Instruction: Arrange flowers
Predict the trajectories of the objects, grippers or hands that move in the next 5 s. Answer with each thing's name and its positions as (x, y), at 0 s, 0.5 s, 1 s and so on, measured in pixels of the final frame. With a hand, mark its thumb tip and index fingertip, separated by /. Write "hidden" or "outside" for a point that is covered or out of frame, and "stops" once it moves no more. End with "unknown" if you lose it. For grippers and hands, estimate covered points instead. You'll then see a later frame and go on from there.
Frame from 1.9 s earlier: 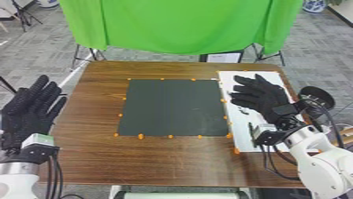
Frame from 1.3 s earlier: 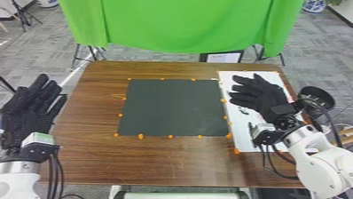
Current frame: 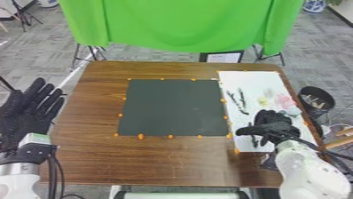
short leafy green sprig: (253, 135) (253, 135) (254, 134) (246, 130) (226, 120) (207, 111) (195, 105) hidden hidden hidden hidden
left black-gloved robot hand: (16, 91)/(41, 79) (13, 92)/(40, 81) (14, 93)/(40, 82) (12, 96)/(36, 84) (7, 100)/(25, 89) (3, 105)/(14, 93) (0, 108)/(10, 96) (0, 108)/(16, 94) (0, 108)/(20, 93) stops
right black-gloved robot hand: (237, 133)/(255, 123) (243, 136)/(259, 129) (250, 141)/(257, 134) (246, 139)/(248, 133) (226, 129)/(228, 123) (205, 119)/(208, 113) (182, 115)/(184, 109) (154, 121)/(156, 115) (138, 124)/(138, 118) (137, 123)/(137, 116) (136, 122)/(136, 114)

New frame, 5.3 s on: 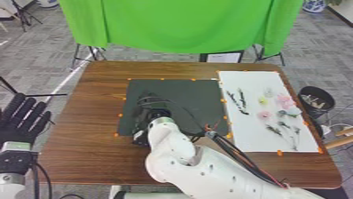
short leafy green sprig: (137, 113) (133, 118) (135, 124) (137, 123) (143, 123) (146, 124) stops
left black-gloved robot hand: (0, 108)/(21, 94) (2, 108)/(25, 95) (5, 107)/(30, 96) (4, 108)/(28, 96) (0, 109)/(22, 96) (0, 110)/(22, 96) (6, 111)/(30, 99) (12, 103)/(37, 90) (17, 106)/(41, 93) (20, 108)/(44, 96) (21, 111)/(45, 100)
right black-gloved robot hand: (136, 121)/(135, 113) (134, 127)/(133, 120) (136, 132)/(136, 124) (138, 131)/(137, 124) (143, 130)/(142, 123) (144, 130)/(143, 118) (161, 77)/(162, 67) (272, 103)/(292, 95) (279, 126)/(298, 122) (285, 139)/(298, 137) (289, 136)/(298, 136)

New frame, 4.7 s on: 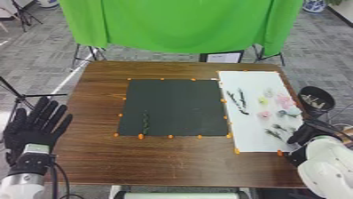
three-branched green sprig: (284, 134) (281, 128) (248, 104) (202, 100) (175, 109) (183, 105) (173, 122) (170, 122) stops
left black-gloved robot hand: (21, 109)/(45, 97) (20, 113)/(44, 101) (20, 113)/(45, 101) (33, 109)/(55, 99) (39, 108)/(61, 98) (39, 109)/(61, 98) (42, 108)/(64, 98) (44, 109)/(66, 99) (47, 109)/(68, 100) stops
right black-gloved robot hand: (287, 142)/(297, 140) (290, 132)/(298, 133) (255, 111)/(263, 115) (204, 109)/(209, 110) (180, 118)/(184, 113) (184, 112)/(188, 107) (177, 128)/(180, 124) (174, 130)/(176, 125) (172, 131)/(173, 123) (171, 131)/(169, 121) (172, 130)/(173, 116)

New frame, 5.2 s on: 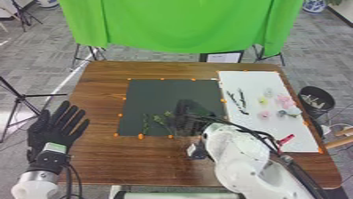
forked dark green sprig: (238, 102) (238, 102) (238, 102) (238, 102) (238, 102) (238, 102) (237, 102) (237, 102) (237, 101) (235, 103) (218, 108)
left black-gloved robot hand: (45, 111)/(67, 102) (44, 111)/(66, 101) (46, 111)/(67, 102) (44, 112)/(66, 103) (44, 113)/(65, 103) (46, 112)/(67, 102) (51, 111)/(71, 101) (55, 109)/(76, 100) (58, 109)/(78, 100) (58, 110)/(77, 101) (52, 109)/(75, 99)
right black-gloved robot hand: (173, 130)/(176, 114) (171, 141)/(179, 128) (163, 138)/(174, 127) (174, 124)/(186, 113) (210, 106)/(226, 104) (239, 109)/(253, 115) (236, 108)/(246, 110) (232, 106)/(240, 106) (234, 107)/(239, 105) (232, 107)/(238, 107) (217, 102)/(223, 107)

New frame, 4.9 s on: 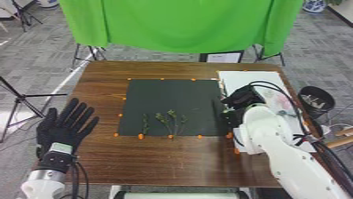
forked dark green sprig: (223, 108) (203, 108) (202, 120) (199, 122) (199, 122) (199, 123) (199, 123) (199, 123) (199, 123) (199, 123) hidden
small pink flower: hidden (265, 116) (265, 116) (265, 116) (265, 116) hidden (265, 116) hidden hidden hidden (152, 101)
left black-gloved robot hand: (52, 109)/(76, 99) (51, 109)/(73, 99) (52, 111)/(73, 102) (51, 112)/(72, 102) (49, 112)/(71, 102) (48, 111)/(70, 101) stops
right black-gloved robot hand: (222, 101)/(228, 106) (203, 110)/(210, 114) (204, 123)/(210, 127) (202, 120)/(209, 127) (211, 115)/(219, 120) (244, 114)/(254, 101) (258, 115)/(270, 102) (260, 120)/(268, 111) (261, 123)/(265, 118) (228, 103)/(232, 96) (151, 103)/(151, 95)

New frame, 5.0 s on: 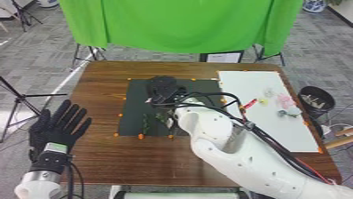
small pink flower: (152, 101) (143, 116) (140, 120) (139, 122) stops
small blue-grey flower: (282, 114) (282, 114) (282, 114) (282, 114) (282, 114) hidden (282, 114) (282, 114) (259, 111) (230, 107) (207, 103)
left black-gloved robot hand: (46, 111)/(68, 101) (51, 109)/(72, 100) (58, 108)/(79, 101) (59, 108)/(79, 101) (57, 108)/(76, 100) (48, 111)/(69, 102) (44, 113)/(66, 103) (46, 114)/(67, 104) (48, 114)/(69, 104) stops
right black-gloved robot hand: (151, 103)/(151, 95) (141, 117)/(138, 109) (139, 120)/(136, 112) (138, 122)/(135, 113) (149, 120)/(147, 107) (198, 106)/(206, 86) (265, 117)/(273, 98) (281, 125)/(281, 108) (259, 120)/(257, 106) (231, 113)/(229, 102) (209, 107)/(206, 98)

